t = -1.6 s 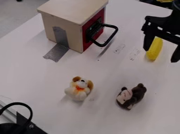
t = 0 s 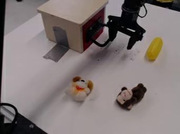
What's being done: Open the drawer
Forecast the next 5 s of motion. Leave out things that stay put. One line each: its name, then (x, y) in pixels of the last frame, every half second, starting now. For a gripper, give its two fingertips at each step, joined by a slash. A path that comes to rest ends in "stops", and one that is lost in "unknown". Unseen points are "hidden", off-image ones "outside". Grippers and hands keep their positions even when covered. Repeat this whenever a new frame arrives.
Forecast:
red-fronted wooden drawer: (82, 25) (82, 25) (82, 25) (82, 25) (82, 25) (83, 26) (91, 28) (98, 30) (106, 32) (109, 33) (110, 33)
black robot gripper: (111, 41)/(129, 49) (112, 41)/(129, 49) (106, 36)/(123, 44) (98, 31)/(115, 39) (101, 42)/(118, 50) (109, 42)/(121, 48) (118, 44)/(128, 49) (127, 46)/(134, 49) (136, 48)/(141, 50) (139, 49)/(145, 51) (147, 30)/(164, 38)

